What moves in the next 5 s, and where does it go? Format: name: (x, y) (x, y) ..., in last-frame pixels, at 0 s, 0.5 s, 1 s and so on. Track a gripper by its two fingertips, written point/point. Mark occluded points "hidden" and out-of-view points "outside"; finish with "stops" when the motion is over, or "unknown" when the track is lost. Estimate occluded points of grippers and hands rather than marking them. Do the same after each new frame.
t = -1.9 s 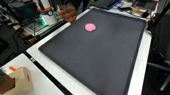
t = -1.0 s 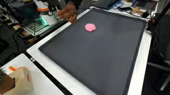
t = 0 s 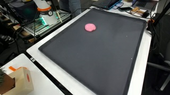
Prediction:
thin wooden stick: (59, 15) (59, 15) (59, 15) (59, 16) (68, 15) (72, 14) (75, 18) (77, 21) (79, 24) (83, 24) (86, 24)
gripper: (55, 11)/(58, 10) (55, 11)/(58, 10) (55, 11)/(58, 10) (56, 11)/(58, 10) (67, 14)/(68, 13) (71, 15)/(71, 14) (75, 20)/(75, 18) (78, 23)/(78, 22) (80, 26)/(80, 24) (83, 27)/(84, 26) (87, 27)/(87, 25)

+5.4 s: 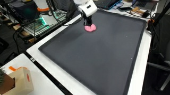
thin wooden stick: (90, 24) (92, 23) (94, 20) (94, 18) (94, 18) (95, 17) (97, 15) (98, 14) (97, 15) (97, 16) (97, 17)
gripper: (90, 26)/(90, 25) (92, 23)/(92, 22) (94, 19)/(94, 19) (94, 18)/(94, 17) (94, 18)/(94, 17) (96, 17)/(96, 16) (97, 15)/(97, 14) (98, 13)/(99, 13) (98, 14)/(98, 14) (97, 15)/(98, 15) (98, 16)/(98, 16)

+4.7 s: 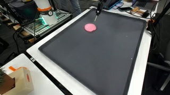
thin wooden stick: (97, 16) (97, 17) (98, 18) (99, 17) (100, 16) (98, 13) (98, 7) (98, 2) (98, 2) (96, 4) (92, 9)
gripper: (98, 15)/(98, 16) (98, 17)/(98, 17) (98, 18)/(99, 18) (100, 17)/(100, 17) (100, 15)/(100, 15) (98, 12)/(98, 12) (98, 5)/(99, 4) outside outside (97, 3)/(97, 2) (92, 9)/(92, 8)

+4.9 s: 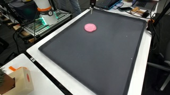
thin wooden stick: (92, 8) (92, 13) (91, 17) (91, 20) (91, 21) (91, 22) (91, 22) (92, 22) (92, 20) (92, 16) (92, 10)
gripper: (93, 8)/(93, 7) (91, 13)/(91, 13) (92, 18)/(92, 17) (91, 21)/(92, 20) (91, 22)/(91, 21) (91, 23)/(92, 22) (92, 23)/(92, 22) (92, 23)/(92, 22) (92, 21)/(92, 20) (92, 16)/(92, 15) (93, 9)/(93, 8)

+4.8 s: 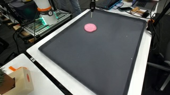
thin wooden stick: (92, 12) (93, 7) (94, 3) (94, 2) (93, 3) (91, 6) (89, 9) (87, 12) (84, 17) (83, 21) (83, 22)
gripper: (92, 12)/(92, 11) (93, 6)/(93, 5) (94, 2)/(94, 1) (94, 1)/(94, 0) (94, 1)/(94, 0) (93, 3)/(93, 2) (89, 9)/(89, 7) (86, 14)/(86, 12) (84, 19)/(84, 17) (83, 22)/(83, 20) (83, 23)/(83, 21)

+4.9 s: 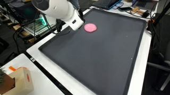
thin wooden stick: (83, 22) (86, 23) (89, 23) (92, 23) (95, 21) (97, 19) (98, 19) (98, 19) (99, 17) (99, 13) (100, 13)
gripper: (83, 23)/(83, 21) (85, 24)/(86, 23) (89, 24)/(90, 22) (92, 23)/(93, 22) (94, 22)/(95, 20) (97, 20)/(97, 19) (99, 19)/(99, 18) (98, 19)/(99, 18) (99, 17)/(100, 16) (100, 12)/(100, 12) (101, 12)/(101, 11)

